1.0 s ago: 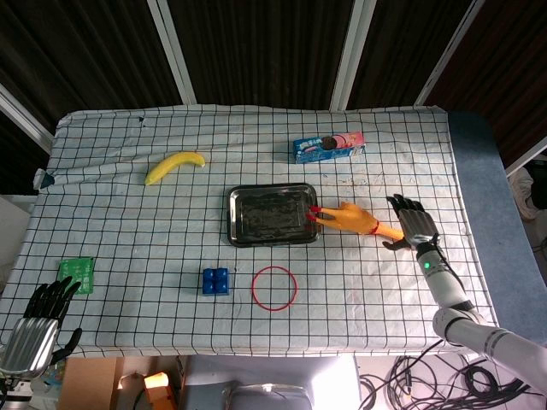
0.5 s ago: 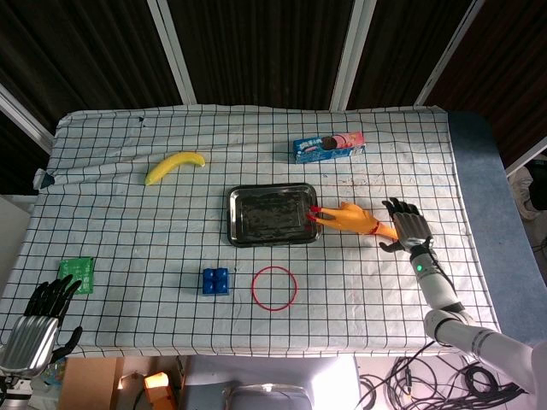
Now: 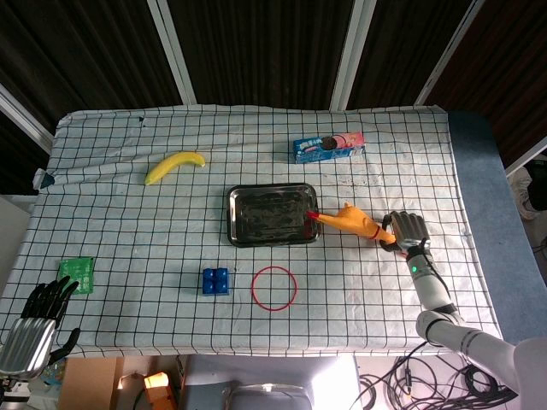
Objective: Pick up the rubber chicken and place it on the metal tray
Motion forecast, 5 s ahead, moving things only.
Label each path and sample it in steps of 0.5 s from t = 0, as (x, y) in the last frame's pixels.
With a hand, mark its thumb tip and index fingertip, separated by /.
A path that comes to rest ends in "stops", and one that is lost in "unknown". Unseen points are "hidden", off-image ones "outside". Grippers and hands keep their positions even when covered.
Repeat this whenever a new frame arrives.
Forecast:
yellow rubber chicken: (359, 225) (356, 215) (329, 229) (272, 238) (238, 253) (218, 254) (218, 255) (219, 254) (222, 254) (218, 260) (214, 259)
left robot hand: (77, 330)/(78, 283) (76, 330)/(76, 283) (97, 326)/(98, 279) (149, 311)/(144, 252) (172, 298)/(167, 235) (185, 287)/(177, 225) (191, 275)/(189, 239) (193, 274)/(188, 240) (195, 275)/(188, 239) (200, 281)/(194, 233) (197, 274)/(196, 243)
right robot hand: (380, 241)/(384, 225) (375, 230)/(378, 216) (359, 240)/(358, 224) (303, 244)/(299, 228) (265, 256)/(259, 239) (247, 258)/(242, 241) (245, 258)/(238, 242) (248, 256)/(241, 240) (251, 258)/(243, 241) (247, 262)/(239, 245) (244, 262)/(238, 246)

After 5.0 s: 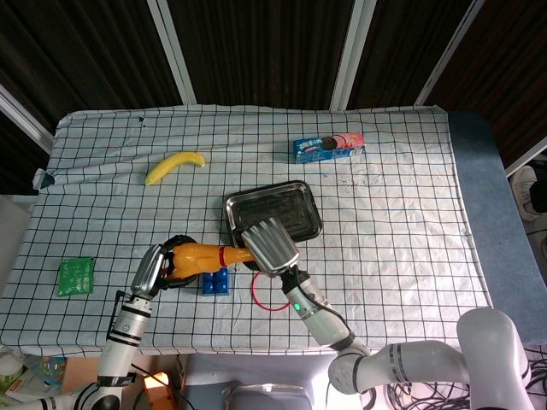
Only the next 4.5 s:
yellow rubber chicken: (214, 259) (214, 258) (229, 252) (260, 227) (273, 217) (276, 221) (290, 211) (296, 197) stops
left robot hand: (197, 274)/(196, 243) (196, 275)/(193, 243) (197, 282)/(188, 225) (159, 269)/(142, 213) (147, 263)/(129, 209) (144, 261)/(127, 209) (145, 260)/(127, 209) (131, 266)/(117, 216) (89, 294)/(80, 246) (56, 320)/(44, 273)
right robot hand: (244, 262)/(238, 246) (249, 261)/(243, 244) (268, 252)/(264, 237) (301, 232)/(297, 215) (307, 226)/(307, 208) (310, 232)/(306, 203) (319, 224)/(315, 183) (328, 224)/(324, 175) (395, 256)/(399, 202) (480, 297)/(496, 241)

